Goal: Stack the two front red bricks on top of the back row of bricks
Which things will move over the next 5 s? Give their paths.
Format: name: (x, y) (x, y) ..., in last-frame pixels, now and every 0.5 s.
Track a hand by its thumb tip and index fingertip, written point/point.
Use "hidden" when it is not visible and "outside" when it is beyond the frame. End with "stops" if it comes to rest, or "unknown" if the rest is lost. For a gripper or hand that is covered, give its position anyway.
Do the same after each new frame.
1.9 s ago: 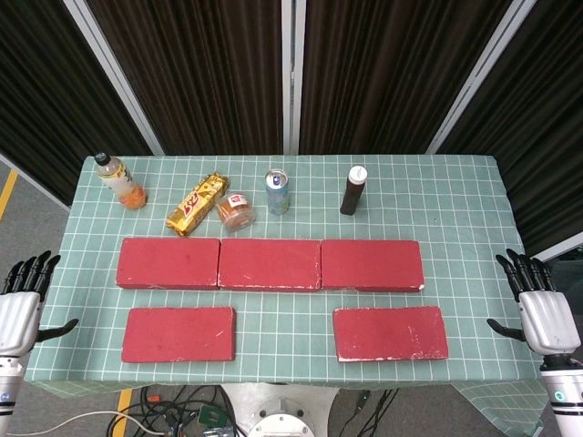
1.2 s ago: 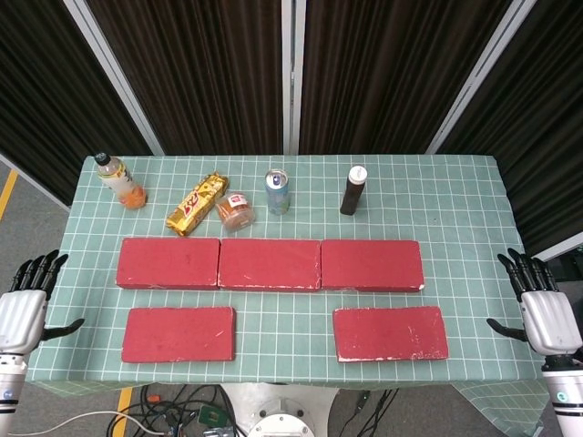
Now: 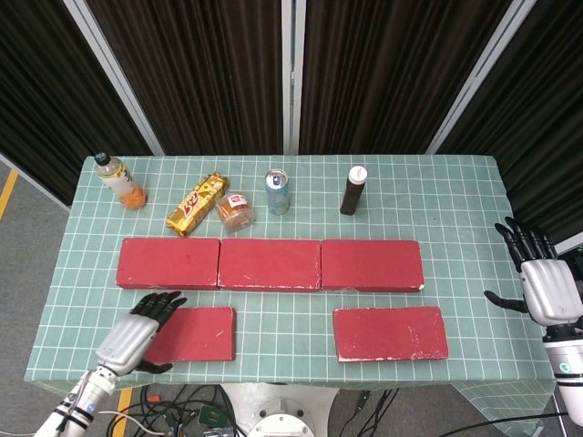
red brick: (179, 334) (179, 334) (179, 334) (179, 334) (179, 335) (182, 318) (198, 276) (212, 263) stops
left robot hand: (172, 365)/(187, 299) (193, 369)/(210, 304) (193, 369)/(209, 306) (189, 367)/(204, 304) (190, 365)/(203, 302) (192, 349)/(207, 282) (207, 306)/(223, 241) (222, 291)/(236, 230) (224, 287)/(237, 227) stops
right robot hand: (485, 292)/(495, 224) (485, 293)/(495, 226) (489, 293)/(501, 226) (489, 294)/(500, 228) (491, 296)/(502, 228) (494, 295)/(506, 228) (494, 293)/(508, 225) (495, 291)/(511, 222) stops

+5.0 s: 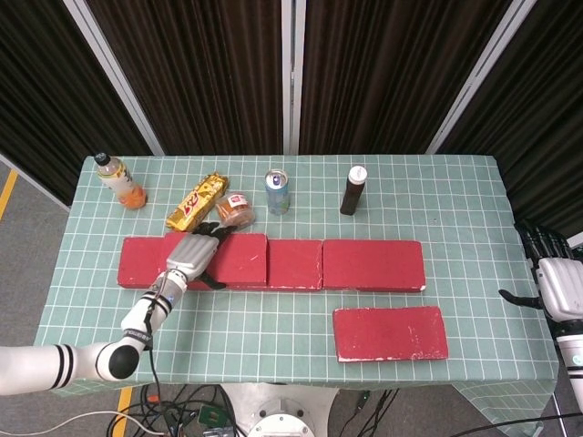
left robot hand: (226, 286)/(237, 227) (225, 286)/(239, 227) (216, 288)/(230, 229) (203, 288)/(219, 230) (198, 285)/(213, 228) (189, 283)/(205, 225) (182, 287)/(194, 226) (142, 287)/(141, 219) (110, 293)/(103, 224) (98, 299)/(89, 229) (94, 302)/(84, 233)
right robot hand: (499, 290)/(515, 224) (501, 290)/(517, 225) (502, 291)/(518, 226) (498, 292)/(515, 225) (500, 293)/(516, 226) (498, 292)/(515, 225) (496, 296)/(510, 229) (484, 317)/(485, 250) (459, 346)/(443, 281) (426, 363)/(401, 302) (408, 364)/(383, 304)

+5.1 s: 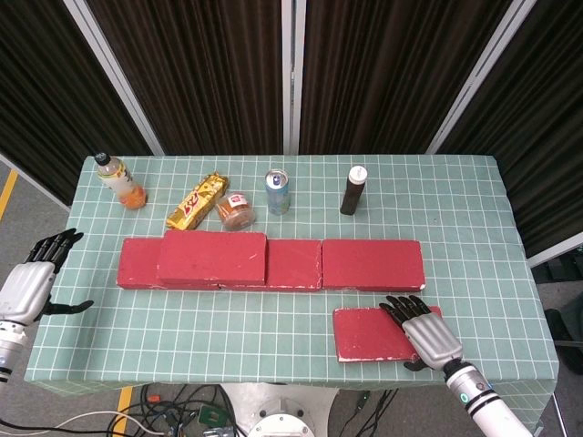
red brick: (390, 333) (389, 332) (388, 331) (387, 325) (382, 296) (358, 261) (332, 254) (325, 259) (320, 259) stops
right robot hand: (404, 364)/(380, 304) (397, 361)/(373, 302) (393, 361)/(369, 301) (390, 353)/(367, 295) (384, 325)/(363, 265) (361, 289)/(338, 231) (337, 281)/(311, 226) (329, 286)/(305, 230) (324, 286)/(302, 231) stops

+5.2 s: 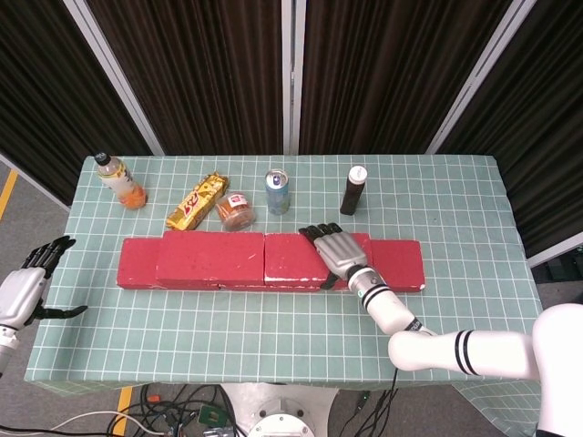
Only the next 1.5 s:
left robot hand: (87, 307)/(76, 240) (87, 307)/(75, 239) (85, 307)/(72, 240) (77, 310)/(59, 241)
right robot hand: (321, 287)/(299, 230) (326, 285)/(304, 227) (363, 285)/(344, 221) (437, 298)/(431, 230)

